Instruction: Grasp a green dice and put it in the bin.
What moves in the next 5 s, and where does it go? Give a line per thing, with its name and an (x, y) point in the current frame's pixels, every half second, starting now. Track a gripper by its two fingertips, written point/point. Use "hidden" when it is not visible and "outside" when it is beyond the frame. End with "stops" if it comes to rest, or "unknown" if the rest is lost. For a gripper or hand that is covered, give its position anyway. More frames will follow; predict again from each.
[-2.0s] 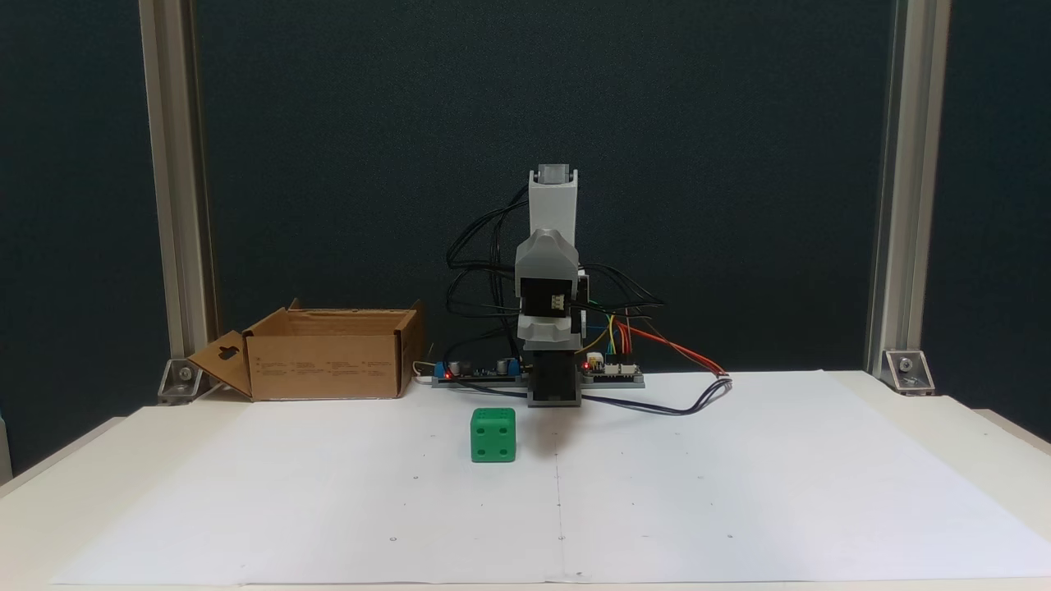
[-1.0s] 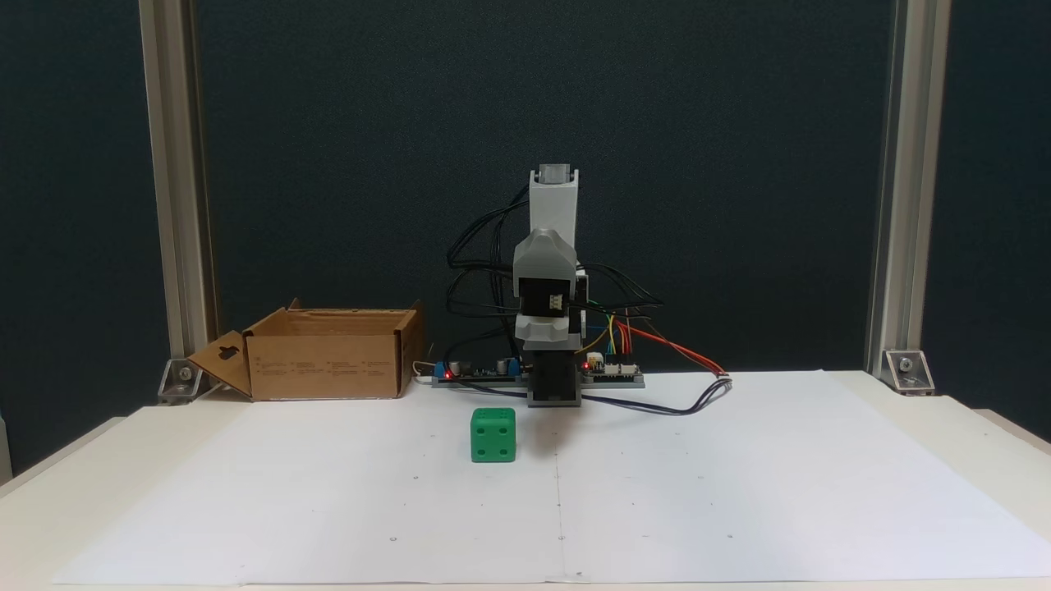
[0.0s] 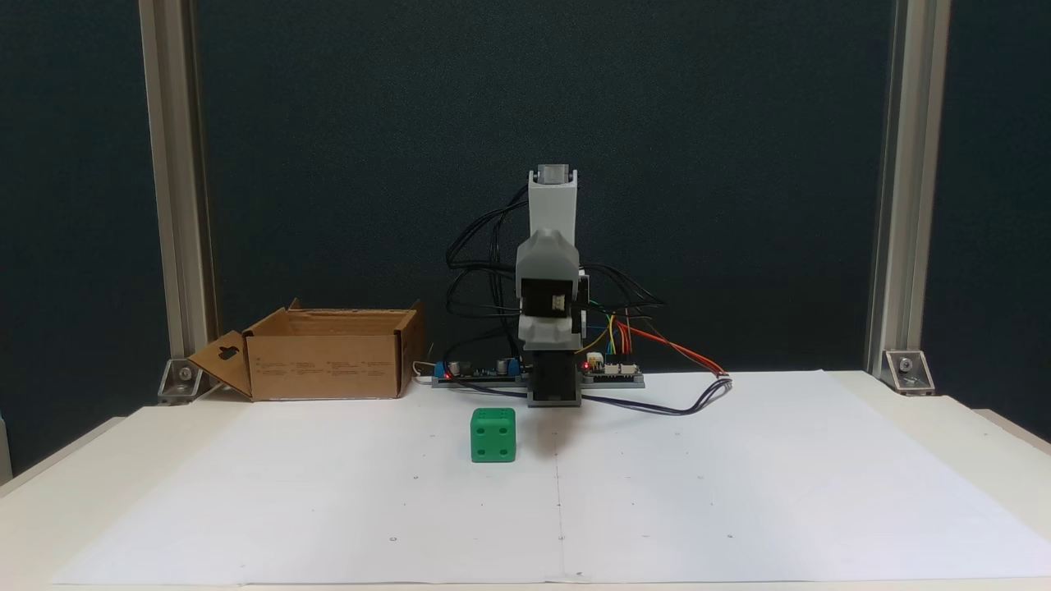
grey robot gripper: (547, 235)/(545, 333) (533, 315)/(537, 388) (521, 282)/(527, 350) (511, 304)/(532, 320) (502, 314)/(517, 322) (496, 335)/(509, 332) (491, 371)/(501, 361) (493, 404)/(501, 392) (489, 413)/(498, 400) (485, 422)/(495, 407) (486, 428)/(496, 415)

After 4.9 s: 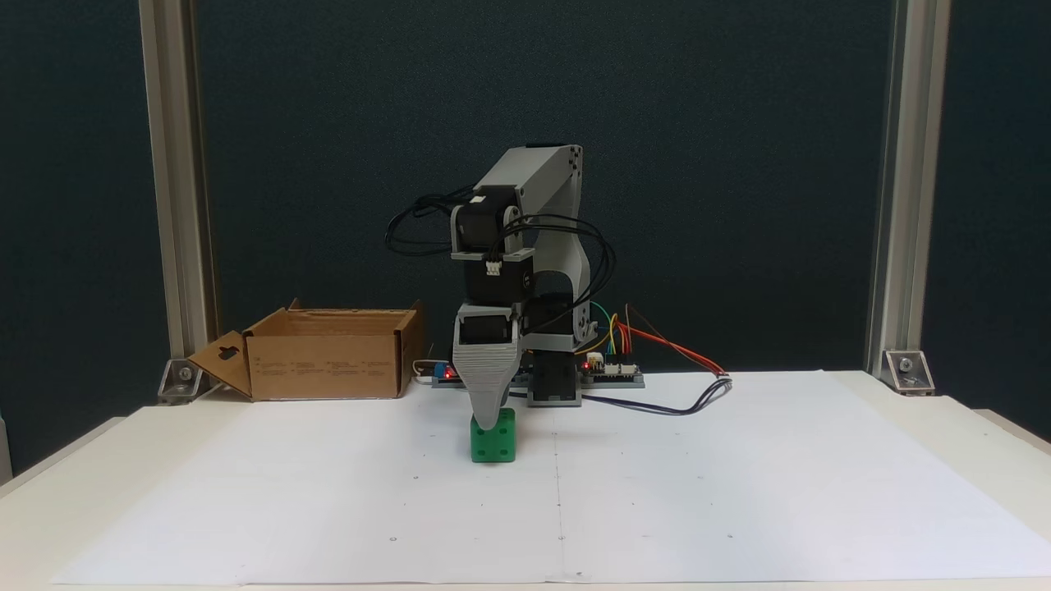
green dice: (493, 435) (493, 435) (493, 435) (493, 435) (493, 435) (481, 369) (478, 310) (370, 269) (320, 302) hidden hidden
grey robot gripper: (486, 427)/(496, 414) (484, 433)/(494, 420) (481, 455)/(494, 437) (482, 461)/(494, 441) (484, 464)/(494, 444) (469, 393)/(486, 379) (465, 330)/(484, 321) (340, 278)/(387, 284) (290, 310)/(343, 313) (272, 294)/(335, 307) (259, 226)/(329, 267)

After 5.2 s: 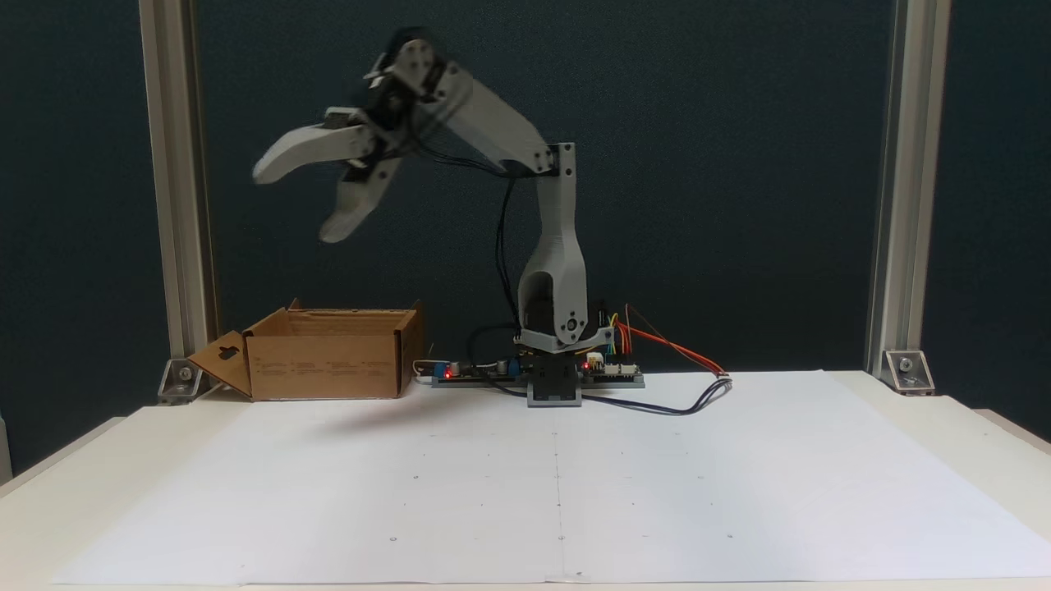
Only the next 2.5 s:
grey robot gripper: (258, 177)/(327, 238) (498, 282)/(503, 335) (547, 318)/(540, 391) (550, 310)/(540, 392) (553, 252)/(543, 349) (553, 225)/(544, 322)

